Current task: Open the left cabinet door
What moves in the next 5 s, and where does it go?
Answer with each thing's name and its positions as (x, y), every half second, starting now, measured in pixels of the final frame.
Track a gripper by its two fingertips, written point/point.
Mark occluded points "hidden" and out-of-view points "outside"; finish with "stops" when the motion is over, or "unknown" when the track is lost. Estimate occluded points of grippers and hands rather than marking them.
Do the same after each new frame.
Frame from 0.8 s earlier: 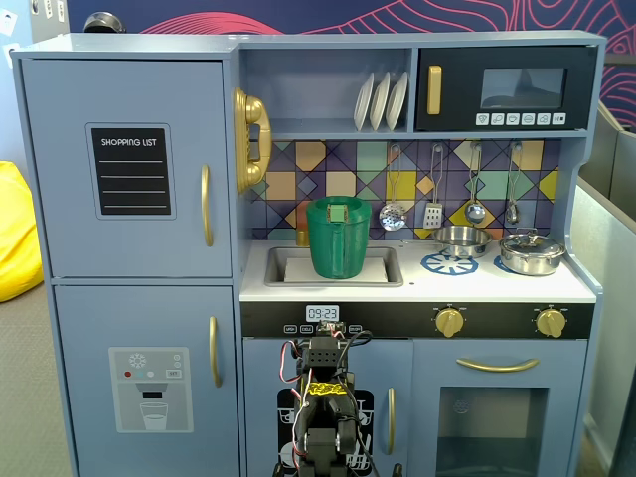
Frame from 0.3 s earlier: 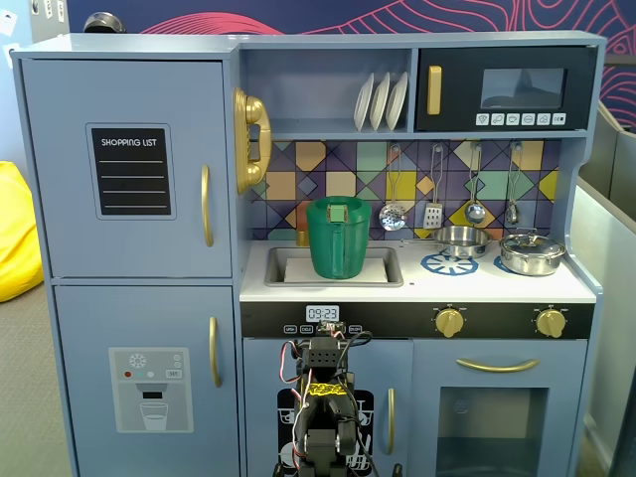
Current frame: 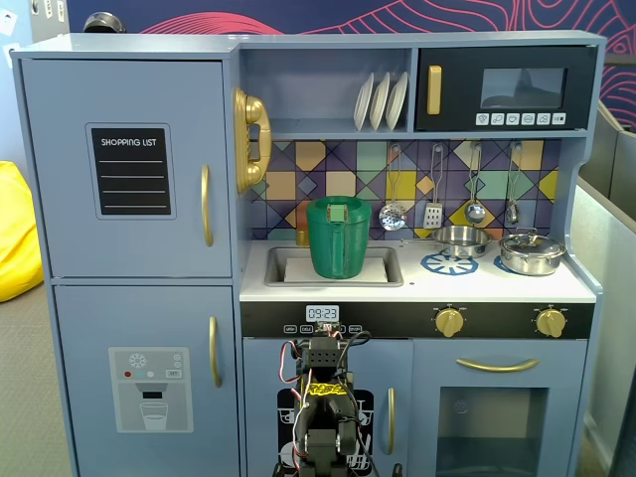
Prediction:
blue cabinet door with shopping list: (131, 168) (131, 168) (131, 168) (131, 168) (131, 168) (125, 174) (125, 175) (125, 175) (122, 176) (107, 183) (99, 186)
gripper: (334, 425)/(333, 425) (293, 350)/(292, 350) (250, 262)/(244, 264) (230, 222)/(215, 227) (203, 205)/(189, 211) (169, 211)/(159, 219) (191, 214)/(182, 220) (234, 212)/(226, 216) (235, 224)/(230, 226) (183, 240)/(180, 242) (251, 256)/(250, 256)

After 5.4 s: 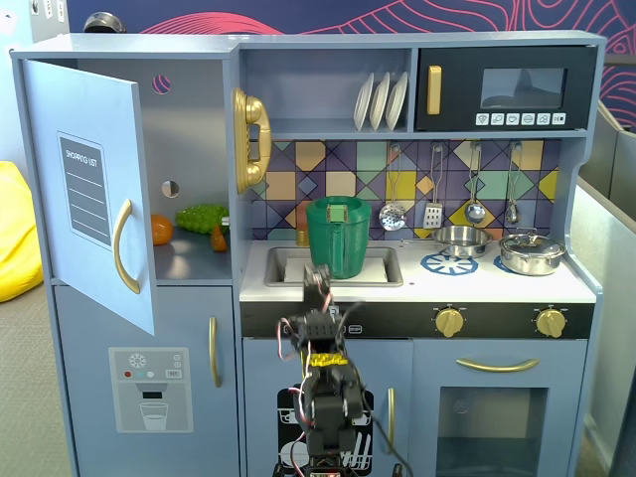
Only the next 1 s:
gripper: (318, 337)/(318, 337) (330, 416)/(329, 416) (332, 426)/(331, 426)

